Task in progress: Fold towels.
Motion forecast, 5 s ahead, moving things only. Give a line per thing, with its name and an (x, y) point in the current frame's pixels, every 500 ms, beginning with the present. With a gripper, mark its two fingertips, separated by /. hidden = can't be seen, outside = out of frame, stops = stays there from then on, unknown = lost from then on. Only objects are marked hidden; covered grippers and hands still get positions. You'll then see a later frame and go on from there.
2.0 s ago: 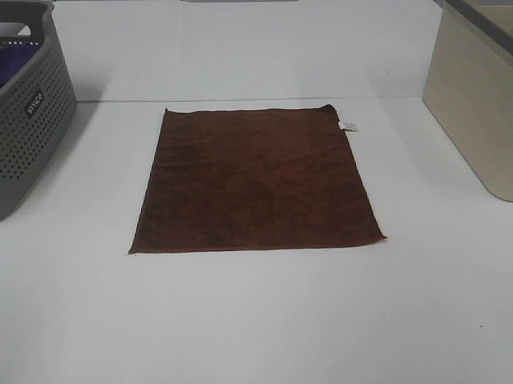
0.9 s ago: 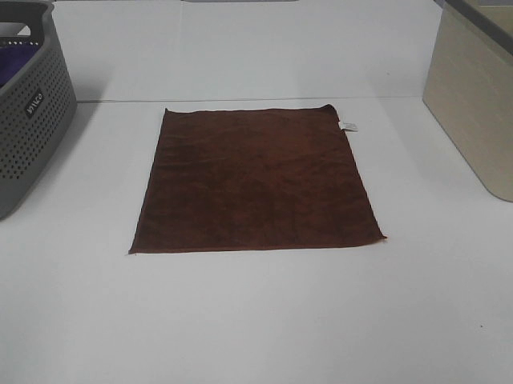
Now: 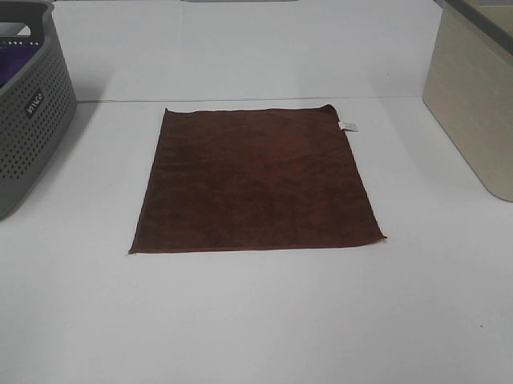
left gripper: outside outside outside outside outside outside outside outside (67, 168)/(57, 178) (111, 184)/(76, 198) (133, 187)/(92, 209)
right gripper: outside outside outside outside outside outside outside outside (448, 154)/(458, 165) (400, 169)/(435, 184) (395, 180)/(436, 202)

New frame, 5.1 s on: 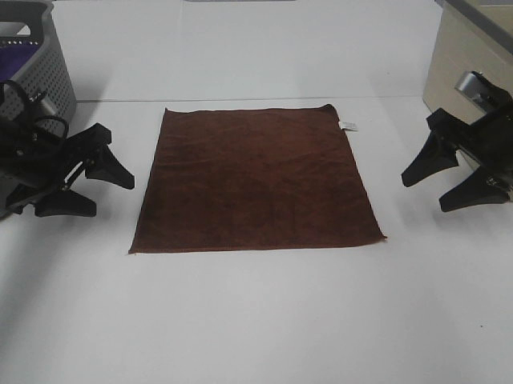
brown towel: (256, 180) (256, 180) (258, 180) (258, 178) (261, 211) (262, 194) (262, 182) (261, 176) (260, 170) stops
left gripper: (133, 185)/(95, 210) (151, 202)/(117, 230) (193, 206)/(157, 233) (174, 234)/(169, 240) (155, 278)/(149, 286) (160, 225)/(155, 231) (166, 185)/(161, 191) (173, 166)/(168, 172) (180, 147)/(175, 152) (199, 142)/(176, 150) (193, 137)/(146, 149)
right gripper: (404, 182)/(442, 207) (384, 195)/(419, 220) (344, 204)/(372, 226) (355, 226)/(361, 231) (377, 259)/(382, 265) (370, 200)/(375, 205) (362, 161)/(368, 166) (354, 153)/(359, 158) (346, 145)/(351, 150) (345, 139)/(369, 151) (345, 132)/(391, 151)

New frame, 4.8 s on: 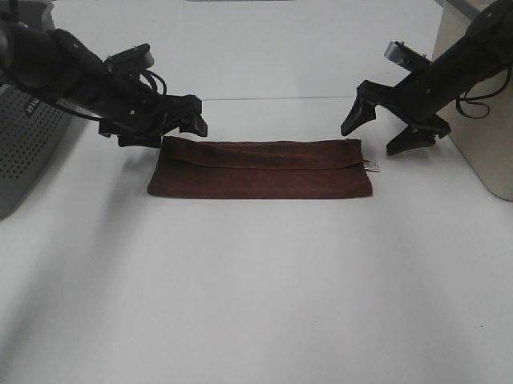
brown towel: (260, 170) (260, 170) (261, 170) (250, 168) (239, 165) (265, 162) (276, 162) stops
left gripper: (206, 134)/(159, 144) (173, 141)/(126, 156) (180, 155)/(157, 164) (174, 158)/(169, 162) (180, 138)/(175, 141) (249, 117)/(244, 121) (299, 124)/(290, 128) (319, 121)/(288, 137) (281, 109)/(248, 124) (243, 97)/(208, 110) (212, 79)/(173, 91)
right gripper: (343, 133)/(388, 152) (348, 131)/(395, 151) (349, 130)/(396, 150) (350, 131)/(398, 151) (351, 133)/(400, 153) (352, 134)/(401, 154) (352, 135)/(401, 154) (350, 135)/(398, 154) (318, 125)/(361, 150) (287, 116)/(323, 145) (278, 105)/(315, 134)

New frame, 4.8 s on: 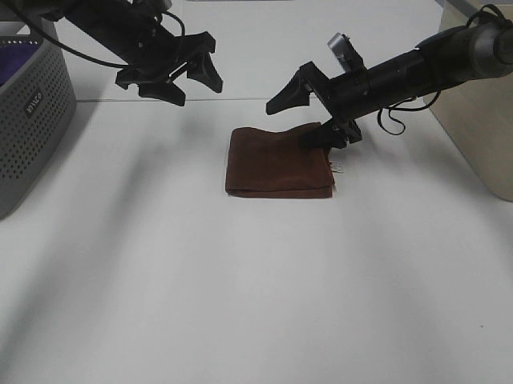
left gripper: (220, 90)/(184, 102) (198, 64)/(157, 74) (176, 39)/(130, 45) (161, 22)/(112, 26) outside outside outside outside outside outside outside
right gripper: (268, 110)/(301, 142) (293, 98)/(337, 120) (319, 85)/(374, 98) (336, 77)/(398, 83) outside outside outside outside outside outside outside

